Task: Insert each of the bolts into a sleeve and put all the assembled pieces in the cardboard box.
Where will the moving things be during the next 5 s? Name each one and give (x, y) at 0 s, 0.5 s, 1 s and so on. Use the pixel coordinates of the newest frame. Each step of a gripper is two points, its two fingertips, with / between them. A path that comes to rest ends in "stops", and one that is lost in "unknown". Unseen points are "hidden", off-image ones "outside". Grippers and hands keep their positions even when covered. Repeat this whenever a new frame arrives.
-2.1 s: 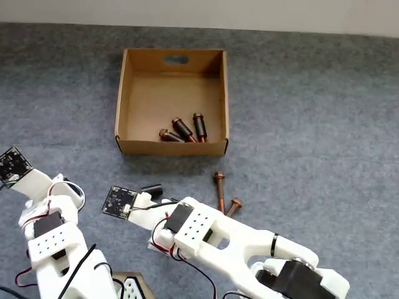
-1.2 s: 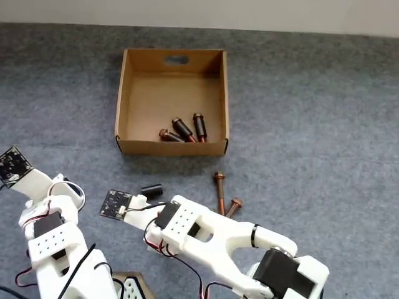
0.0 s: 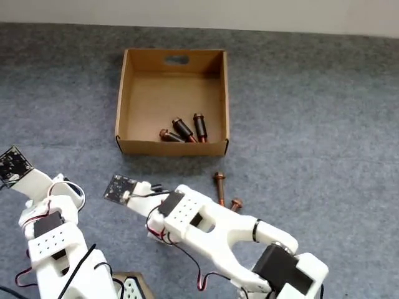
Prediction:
black sleeve: hidden hidden hidden hidden hidden hidden hidden hidden hidden (290, 183) (300, 186)
left gripper: (64, 182)/(76, 192) (64, 182)/(76, 192) (64, 182)/(76, 192) (64, 182)/(76, 192) (64, 182)/(76, 192) (64, 182)/(76, 192) (64, 182)/(76, 192) (81, 181)/(94, 189) (102, 179)/(117, 186) (131, 177)/(148, 183) (186, 173)/(204, 182)
right gripper: (170, 228)/(178, 217) (203, 222)/(213, 215) (237, 216)/(248, 213) (263, 212)/(275, 212) (263, 214)/(275, 214) (263, 216)/(275, 216) (263, 218)/(275, 217) (268, 208)/(281, 208) (275, 194)/(288, 195) (283, 184)/(296, 185) (294, 186)/(307, 189)

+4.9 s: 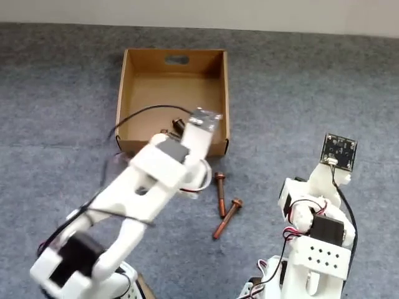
black sleeve: (299, 185) (305, 190) (305, 190) (305, 190) (304, 190) (303, 189) (303, 190) (301, 191) (292, 191) (266, 183) (247, 173)
copper bolt: (221, 194) (221, 194) (221, 194) hidden hidden hidden (176, 199) (176, 197) (177, 197) (173, 196) hidden
left gripper: (180, 173)/(198, 181) (209, 177)/(227, 186) (212, 180)/(229, 188) (205, 184)/(220, 191) (192, 188)/(203, 194) (179, 191)/(187, 197) (176, 190)/(183, 195) (177, 187)/(184, 192) (178, 187)/(185, 191) (175, 185)/(182, 189) (166, 167)/(173, 170)
right gripper: (292, 186)/(305, 188) (298, 190)/(311, 193) (298, 190)/(311, 193) (298, 190)/(311, 193) (297, 190)/(310, 193) (296, 189)/(309, 193) (296, 190)/(309, 193) (294, 191)/(307, 194) (285, 191)/(298, 193) (259, 184)/(273, 184) (239, 173)/(254, 172)

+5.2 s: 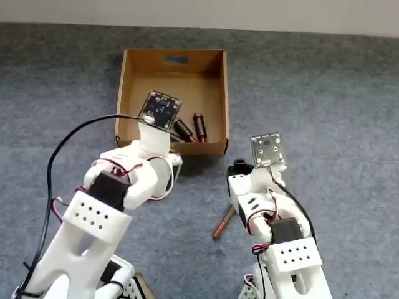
black sleeve: (239, 168) (232, 168) (225, 169) (225, 167) (227, 166) (228, 164) (229, 164) (230, 164) (230, 164) hidden hidden
copper bolt: hidden hidden (198, 133) (206, 131) (215, 129) (225, 127) (229, 128) (231, 129) (232, 131) (230, 139) (229, 148)
left gripper: (161, 158)/(170, 161) (176, 141)/(185, 144) (191, 124)/(201, 128) (202, 118)/(213, 122) (211, 115)/(223, 120) (221, 112)/(234, 117) (225, 112)/(238, 117) (227, 113)/(240, 118) (228, 115)/(240, 120) (226, 124)/(239, 130) (225, 134)/(237, 139)
right gripper: (232, 169)/(247, 167) (225, 168)/(240, 166) (218, 167)/(233, 165) (217, 165)/(233, 163) (219, 164)/(234, 160) stops

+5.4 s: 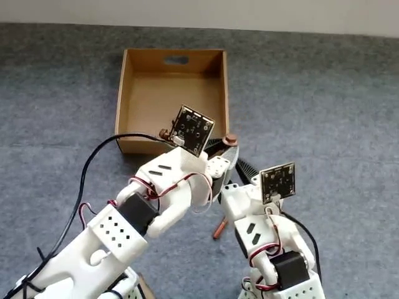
black sleeve: hidden hidden (226, 165) (225, 165) (224, 165) (224, 166) (226, 167) (222, 147) (204, 101) hidden hidden
copper bolt: (228, 155) (227, 157) (226, 160) (224, 166) (224, 166) (224, 168) (225, 169) (222, 150) (204, 106) (204, 99) (207, 101)
left gripper: (224, 141)/(236, 146) (219, 143)/(232, 149) (215, 146)/(229, 152) (206, 156)/(221, 162) (137, 132)/(153, 137) (86, 165)/(103, 167) (98, 189)/(114, 192) (102, 195)/(119, 199) stops
right gripper: (220, 163)/(236, 160) (219, 163)/(235, 160) (218, 163)/(234, 161) (217, 163)/(233, 161) (216, 163)/(233, 161) (216, 164)/(232, 161) (217, 165)/(234, 162) (214, 147)/(231, 143) (197, 103)/(211, 100) (196, 96)/(210, 94) (200, 99)/(213, 97)

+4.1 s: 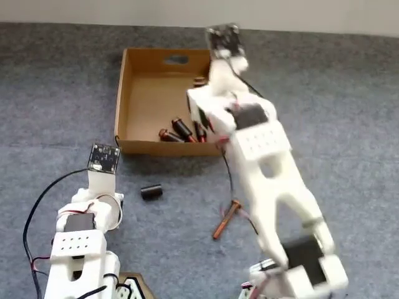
copper bolt: (201, 97) (204, 99) (208, 102) (207, 108) (206, 112) (206, 113) (206, 113) (180, 116) (159, 119) (163, 121) (177, 115)
bolt with black sleeve: (200, 129) (200, 129) (200, 129) (200, 129) (200, 129) (200, 129) (200, 129) (199, 129) (199, 129) (202, 129) (213, 127)
right gripper: (193, 95)/(208, 92) (197, 97)/(211, 94) (201, 99)/(214, 97) (200, 105)/(213, 103) (199, 111)/(212, 109) (199, 113)/(212, 111) (199, 113)/(212, 111) (174, 115)/(186, 112) (153, 118)/(165, 113) (157, 120)/(169, 116) (171, 113)/(182, 110)

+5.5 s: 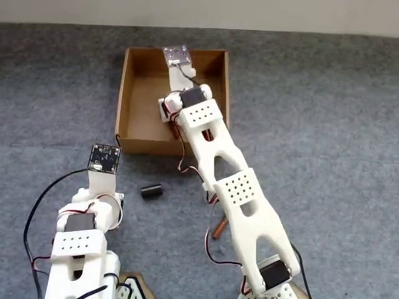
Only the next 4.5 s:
left gripper: (102, 197)/(119, 201) (102, 197)/(119, 201) (102, 197)/(119, 201) (102, 197)/(119, 201) (102, 197)/(119, 201) (102, 197)/(119, 201) (102, 197)/(119, 201) (102, 197)/(119, 201) (92, 197)/(108, 201) (65, 197)/(80, 201)
right gripper: (166, 119)/(178, 116) (168, 114)/(180, 111) (169, 113)/(182, 111) (171, 118)/(185, 117) (179, 114)/(193, 114) (194, 96)/(211, 98) (209, 78)/(228, 82) (221, 85)/(245, 88) (210, 122)/(233, 120) (165, 204)/(180, 189)

